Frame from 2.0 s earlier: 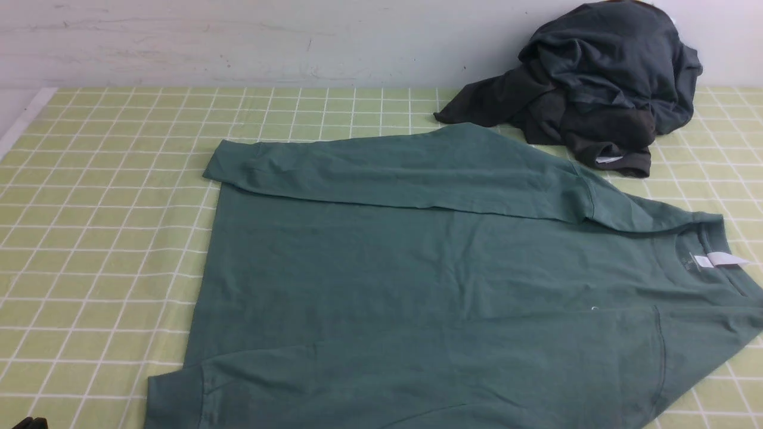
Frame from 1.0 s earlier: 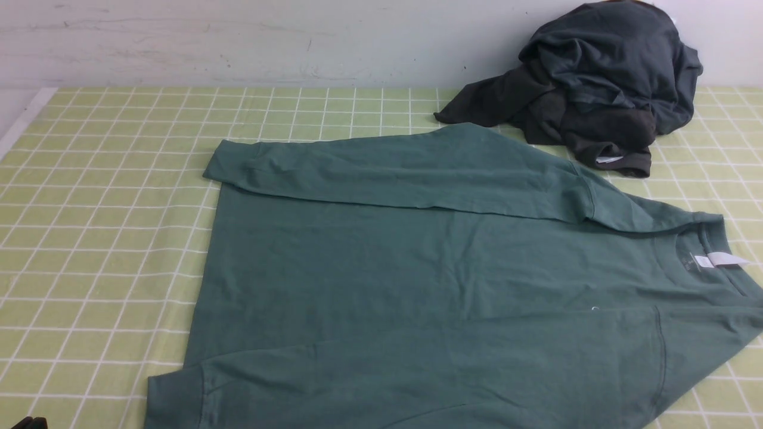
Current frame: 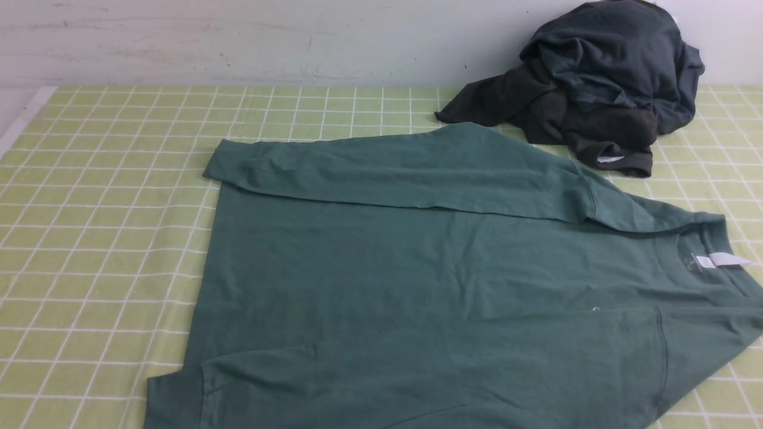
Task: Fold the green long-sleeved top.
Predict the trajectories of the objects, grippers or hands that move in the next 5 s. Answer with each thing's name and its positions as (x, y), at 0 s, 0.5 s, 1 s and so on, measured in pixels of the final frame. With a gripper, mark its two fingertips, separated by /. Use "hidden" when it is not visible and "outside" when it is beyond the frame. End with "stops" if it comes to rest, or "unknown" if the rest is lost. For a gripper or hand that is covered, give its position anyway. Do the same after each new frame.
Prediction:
robot's left gripper: outside outside (146, 343)/(147, 342) (147, 373)/(195, 370) (168, 376)/(180, 374) (178, 231)/(182, 232) (223, 180)/(237, 183) (211, 149)/(241, 147) (235, 145)/(236, 145) (221, 158)/(222, 158) (174, 279)/(197, 289)
robot's right gripper: outside outside (722, 358)/(722, 358) (627, 359)/(627, 359) (616, 361)/(616, 361) (616, 362)/(616, 362) (615, 363)/(615, 363) (613, 359)/(613, 359) (613, 358)/(613, 358) (611, 361)/(611, 361) (596, 365)/(596, 365)

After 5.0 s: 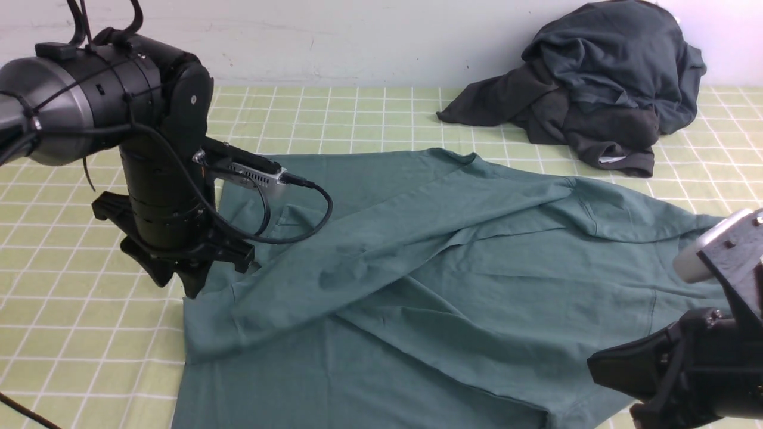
green long-sleeved top: (444, 303) (444, 303) (444, 302) (444, 302) (444, 301) (444, 300) (449, 289) stops
robot's left gripper: (174, 279)/(197, 289) outside outside outside outside outside (195, 373)/(195, 373) (186, 358)/(186, 358) (187, 359)/(187, 359) (188, 360)/(188, 360) (193, 355)/(193, 355)
robot's right gripper: (596, 365)/(596, 365) (574, 374)/(574, 374) (577, 378)/(577, 378) (662, 359)/(668, 334) (671, 388)/(665, 365) (653, 377)/(653, 376) (652, 331)/(652, 331) (656, 330)/(656, 329) (690, 404)/(687, 376) (673, 390)/(671, 366) (670, 388)/(670, 384)

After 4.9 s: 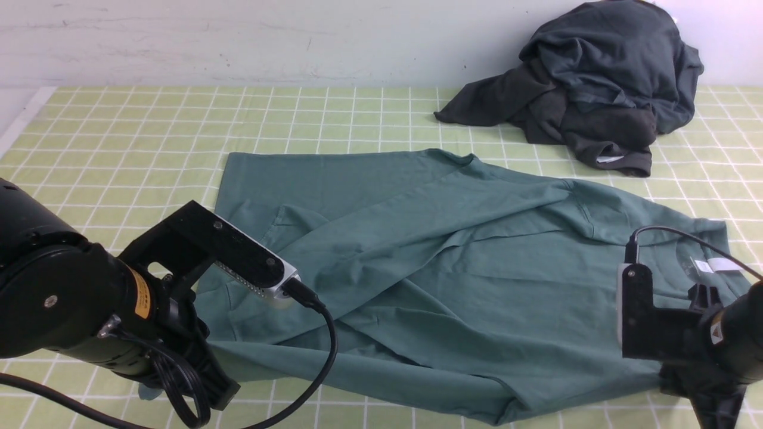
green long-sleeved top: (451, 284) (445, 284) (428, 238) (428, 219) (428, 216) (427, 214) (427, 213) (426, 213) (425, 213) (470, 193) (481, 185)
robot's left gripper: (193, 355)/(193, 355) (189, 359)/(189, 359) (199, 190)/(200, 190) (227, 121)/(235, 124) (251, 156)/(271, 161) (293, 175)/(293, 175) outside (63, 207)/(64, 208) (46, 376)/(47, 376) (56, 361)/(57, 361) (71, 348)/(71, 348)
robot's right gripper: (672, 392)/(672, 381) (675, 361)/(675, 360) (621, 183)/(622, 182) (564, 161)/(568, 158) (502, 164)/(509, 161) (453, 131)/(454, 131) (671, 84)/(682, 84) (723, 170)/(746, 174) (679, 228)/(719, 238) (707, 138)/(714, 140) (566, 18)/(573, 19)

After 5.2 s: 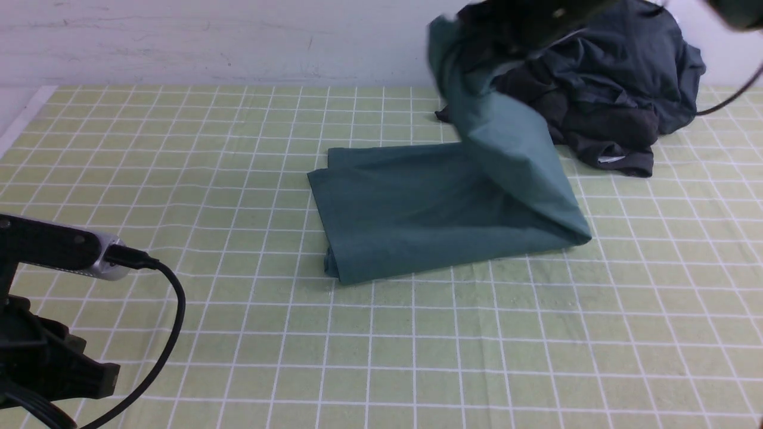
green long-sleeved top: (463, 192) (449, 205) (448, 206) (448, 206) (448, 206) (448, 206) (446, 207) (439, 208) (444, 213) (454, 219) (454, 219)
robot's left gripper: (73, 349)/(74, 349) (79, 351)/(79, 351) (82, 343)/(82, 343) (78, 357)/(78, 357) (55, 333)/(55, 333) (56, 323)/(56, 323) (56, 322)/(56, 322) (57, 324)/(57, 324) (71, 335)/(71, 335) (20, 325)/(20, 325) (28, 375)/(29, 375)
robot's right gripper: (456, 67)/(463, 67) (354, 119)/(384, 115) (352, 193)/(358, 192) (385, 126)/(386, 126) (554, 130)/(554, 130) (580, 226)/(582, 226) (562, 214)/(589, 219) (557, 242)/(560, 243) (549, 252)/(552, 252) (576, 250)/(592, 244) (700, 65)/(710, 62)

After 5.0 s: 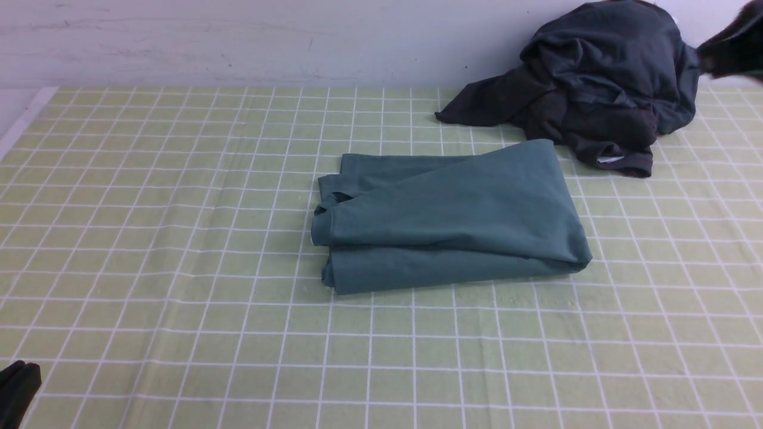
robot's left gripper: (29, 376)/(29, 376) (33, 380)/(33, 380) (33, 381)/(34, 381) (34, 381)/(34, 381) (34, 382)/(34, 382) (34, 382)/(34, 382) (31, 389)/(31, 389) outside stops
robot's right gripper: (711, 56)/(720, 53) outside outside outside outside stops

